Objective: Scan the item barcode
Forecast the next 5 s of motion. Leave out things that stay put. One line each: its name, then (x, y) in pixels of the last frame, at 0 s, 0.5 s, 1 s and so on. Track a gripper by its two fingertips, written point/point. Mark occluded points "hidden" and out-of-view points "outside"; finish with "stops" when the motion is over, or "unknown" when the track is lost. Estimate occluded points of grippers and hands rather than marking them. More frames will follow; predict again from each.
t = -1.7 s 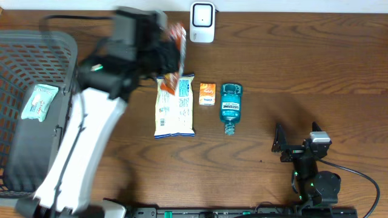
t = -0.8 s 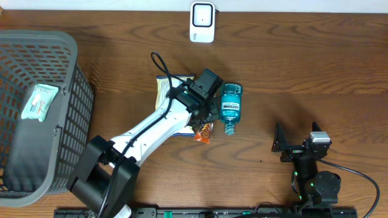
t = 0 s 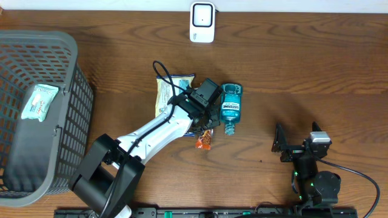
robot's left gripper: (207, 123)/(210, 122) (191, 118)/(219, 111) (128, 55)/(157, 40) (39, 55)/(67, 27) (1, 97)/(16, 61) (9, 127)/(18, 93) (23, 132)/(33, 101) (26, 131)/(35, 101) (26, 128)/(35, 99) (37, 133)/(45, 106) (37, 135)/(45, 108)

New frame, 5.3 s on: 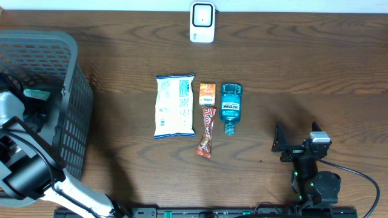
mint green packet: (35, 105) (38, 107) (39, 108) (40, 107) (42, 105) (29, 89) (27, 44) (109, 52) (190, 60) (235, 78) (249, 97)
robot's left gripper: (41, 122)/(41, 121) (37, 119)/(37, 118) (20, 127)/(31, 99) (25, 126)/(47, 106) (40, 118)/(47, 112) (31, 103)/(36, 95) (35, 59)/(41, 51) (125, 49)/(132, 45) (190, 68)/(197, 66) (232, 86)/(239, 85) (234, 98)/(250, 94)

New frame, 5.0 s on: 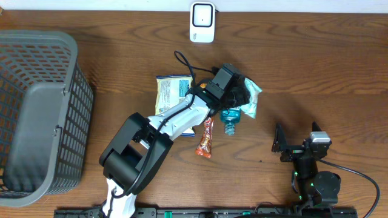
robot's left gripper: (234, 98)/(250, 94) (217, 86)/(243, 79) (157, 47)/(183, 37) (90, 33)/(125, 22) (19, 50)/(73, 40) outside/(60, 94) outside/(55, 181) outside outside/(57, 203) (3, 174)/(47, 152) (22, 160)/(63, 140)
robot's right gripper: (280, 123)/(312, 123) (280, 123)/(312, 123) (280, 123)/(312, 123) (280, 123)/(312, 123) (280, 123)/(312, 123) (280, 123)/(312, 123) (261, 132)/(281, 125) (246, 150)/(260, 136) (256, 145)/(278, 139) (260, 119)/(285, 120) (260, 111)/(287, 113)

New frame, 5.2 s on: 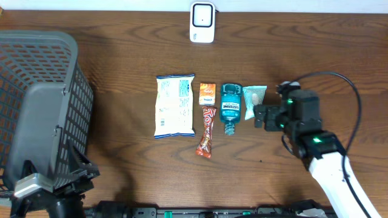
mint green packet: (255, 102) (256, 104) (256, 105) (256, 107) (256, 107) (256, 107) (259, 107) (259, 107) (242, 106) (226, 104) (211, 106)
robot's left gripper: (29, 160)/(69, 141) (37, 159)/(78, 142) (38, 159)/(78, 142) (39, 160)/(79, 143) (45, 165)/(85, 148) stops
robot's right gripper: (256, 106)/(285, 107) (257, 90)/(259, 90) (254, 102)/(254, 102) (262, 91)/(263, 91) (258, 89)/(274, 89) (245, 104)/(259, 100) (254, 109)/(262, 105) (258, 111)/(258, 111) (235, 117)/(235, 117) (222, 108)/(222, 108) (211, 111)/(211, 111)

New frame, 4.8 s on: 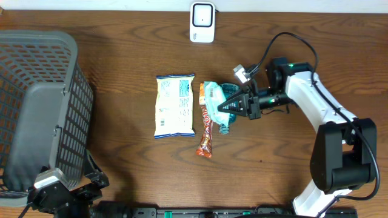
mint green packet: (216, 104) (203, 109) (202, 100) (206, 82) (212, 62) hidden hidden hidden (224, 25) (287, 42) hidden
robot's right gripper: (218, 108)/(218, 108) (207, 114)/(207, 114) (207, 115)/(207, 115) (207, 86)/(207, 86) (218, 52)/(218, 52) (214, 23)/(214, 23) (217, 11)/(217, 11) (217, 8)/(217, 8) (215, 12)/(215, 12) (281, 35)/(281, 35) (374, 66)/(374, 66)

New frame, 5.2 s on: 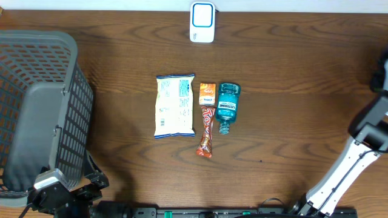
small orange box: (207, 94) (207, 94) (207, 94) (207, 94) (207, 94) (207, 94) (206, 94) (203, 93) (201, 92) (199, 92) (198, 91)
robot's right gripper: outside (384, 75)/outside (291, 29)/(321, 43) (232, 73)/(264, 73) (227, 84)/(255, 82) (215, 98)/(239, 93) (219, 104)/(238, 100) (222, 108)/(238, 103) (227, 113)/(234, 111) (214, 115)/(221, 113) (215, 111)/(226, 108)

